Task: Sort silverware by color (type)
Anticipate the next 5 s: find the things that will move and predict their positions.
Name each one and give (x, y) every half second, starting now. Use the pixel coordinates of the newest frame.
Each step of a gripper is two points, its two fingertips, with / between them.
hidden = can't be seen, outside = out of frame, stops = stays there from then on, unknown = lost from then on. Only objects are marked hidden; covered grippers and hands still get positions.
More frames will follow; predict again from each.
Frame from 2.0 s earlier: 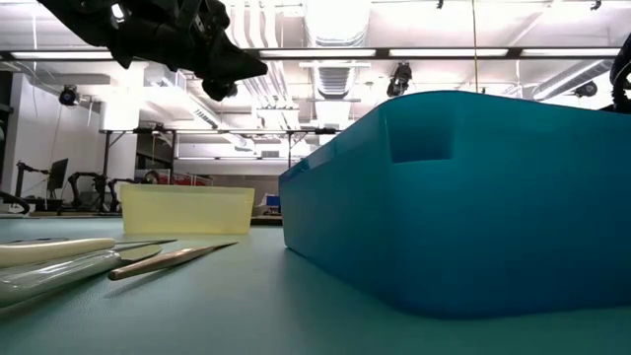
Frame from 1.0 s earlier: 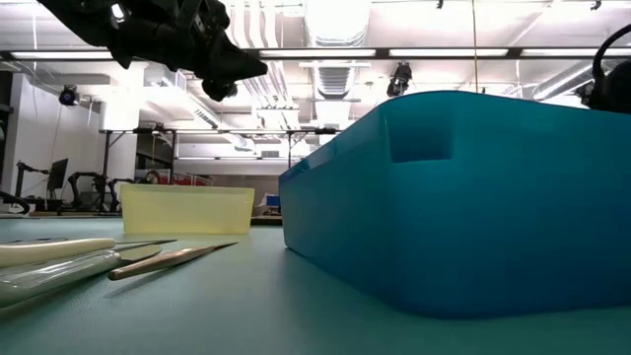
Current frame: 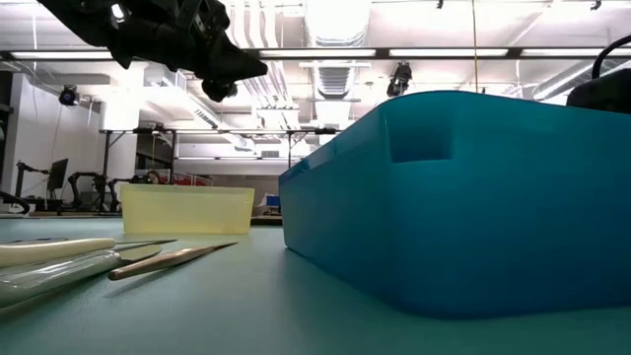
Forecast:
robot's right gripper: outside outside outside outside outside outside outside outside outside (615, 242)/(615, 242) (583, 222)/(582, 222)

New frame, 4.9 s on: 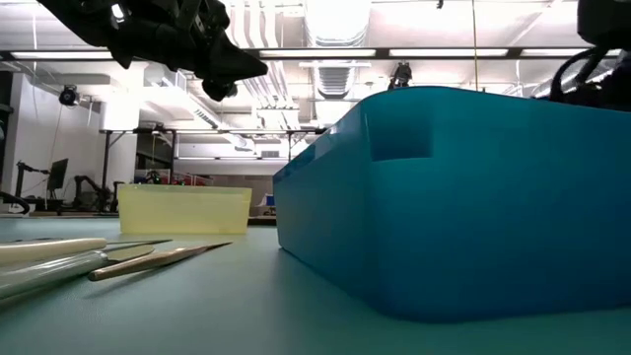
robot's right gripper: (588, 228)/(588, 228) (557, 193)/(557, 192) (537, 174)/(537, 174) (559, 195)/(559, 195) (557, 196)/(563, 199) (557, 203)/(579, 210) (562, 234)/(597, 238) (561, 258)/(587, 256) (578, 261)/(581, 261) (557, 216)/(560, 216) (471, 145)/(473, 146)

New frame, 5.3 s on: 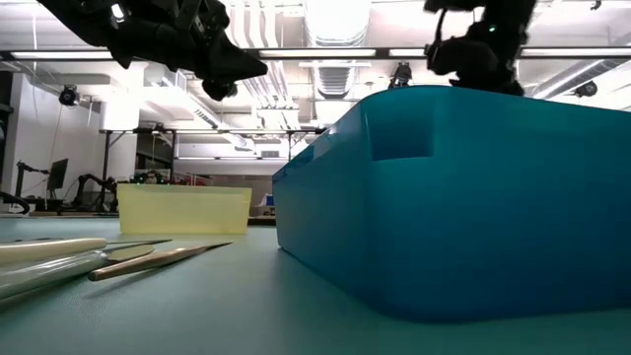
robot's left gripper: (266, 69)/(266, 69) (266, 69)/(266, 69) (265, 71)/(265, 71) (264, 73)/(264, 73) (264, 73)/(264, 73) (264, 73)/(264, 73) (264, 73)/(264, 73) (264, 73)/(264, 73) (263, 75)/(263, 75) (260, 54)/(260, 54) (238, 52)/(238, 52)
robot's right gripper: (460, 140)/(462, 140) (438, 154)/(437, 154) (441, 154)/(440, 154) (450, 175)/(450, 175) (452, 184)/(451, 183) (435, 169)/(435, 168) (437, 164)/(438, 164) (457, 171)/(458, 171) (407, 113)/(408, 113) (402, 119)/(403, 119) (402, 129)/(402, 129)

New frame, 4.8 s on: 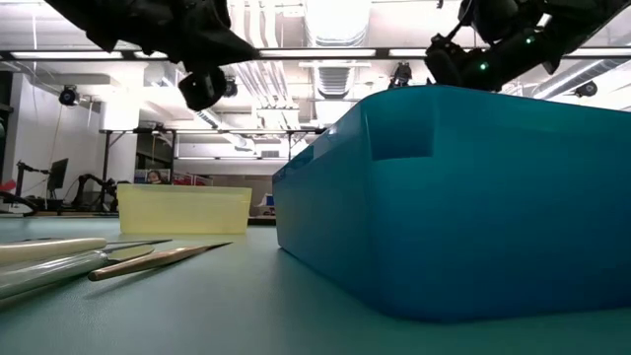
robot's left gripper: (251, 54)/(251, 54) (216, 66)/(216, 66) (237, 50)/(237, 50) (225, 72)/(225, 72) (219, 82)/(219, 82) stops
robot's right gripper: (400, 124)/(400, 124) (405, 136)/(406, 136) (456, 149)/(457, 149) (456, 169)/(458, 169) (462, 180)/(465, 180) (457, 188)/(460, 188) (455, 188)/(458, 188) (453, 189)/(457, 189) (460, 197)/(463, 196) (455, 199)/(458, 198) (455, 199)/(456, 199)

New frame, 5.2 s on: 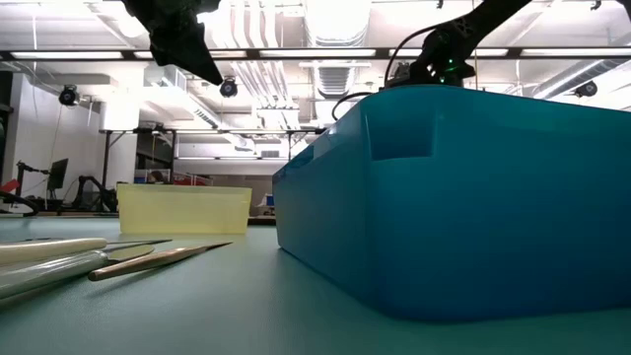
robot's left gripper: (218, 83)/(218, 83) (218, 83)/(218, 83) (218, 83)/(218, 83) (217, 85)/(217, 85) (191, 101)/(191, 101) (144, 104)/(144, 104) (50, 103)/(50, 103) outside outside outside outside
robot's right gripper: (455, 199)/(456, 199) (454, 193)/(454, 193) (446, 190)/(446, 190) (432, 181)/(432, 181) (399, 128)/(399, 128) (386, 91)/(386, 91) (384, 86)/(385, 86) (384, 86)/(385, 87) (384, 87)/(384, 87) (383, 90)/(383, 90) (382, 94)/(382, 94)

